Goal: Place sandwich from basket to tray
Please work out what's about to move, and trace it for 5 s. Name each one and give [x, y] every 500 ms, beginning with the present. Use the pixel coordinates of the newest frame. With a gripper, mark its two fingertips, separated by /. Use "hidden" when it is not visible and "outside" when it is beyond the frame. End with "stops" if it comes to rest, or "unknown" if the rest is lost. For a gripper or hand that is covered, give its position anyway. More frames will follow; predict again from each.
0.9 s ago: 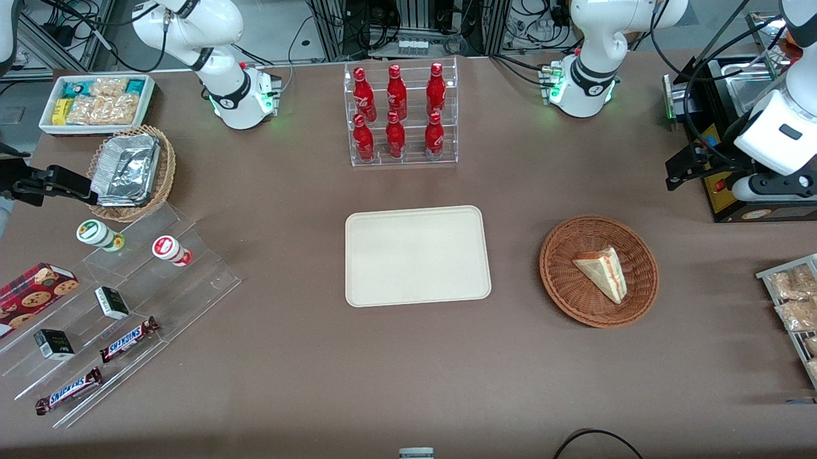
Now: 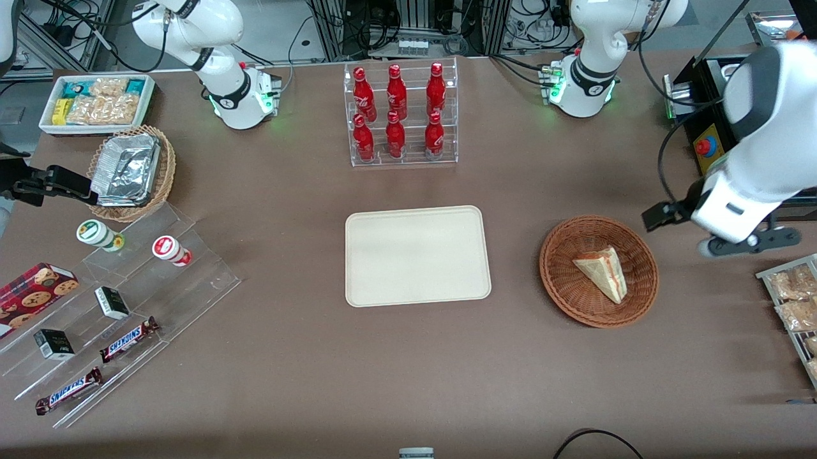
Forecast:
triangular sandwich: [604, 273] [604, 273] [604, 273] [604, 273] [605, 274] [581, 259] [531, 251] [460, 255] [421, 259] [409, 259] [408, 259]
gripper: [650, 225]/[697, 218] [620, 264]/[651, 244] [605, 264]/[631, 243] [591, 276]/[614, 257] [597, 273]/[607, 265] [599, 248]/[606, 244] [522, 236]/[530, 234] [449, 236]/[457, 235] [414, 248]/[421, 248] [408, 248]/[414, 248] [395, 245]/[425, 244]

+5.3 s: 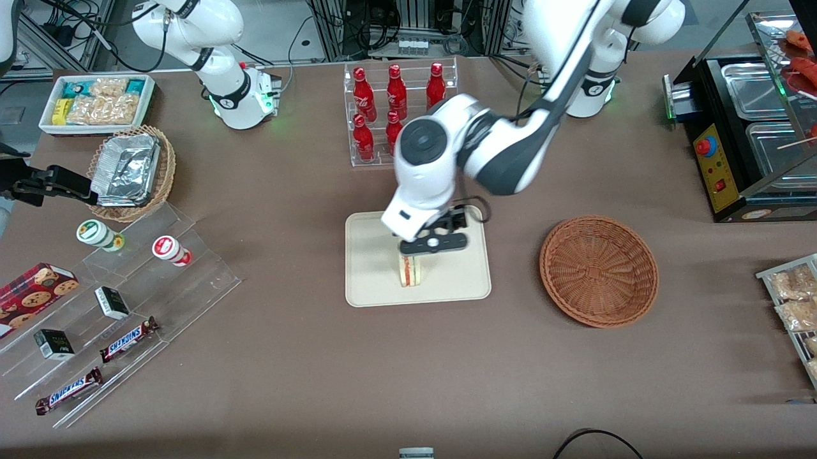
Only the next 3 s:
gripper: [412, 238]/[452, 233] [512, 229]/[558, 218] [623, 191]/[672, 188] [675, 188]/[728, 192] [660, 199]/[715, 205] [673, 198]/[726, 200] [680, 181]/[734, 182]

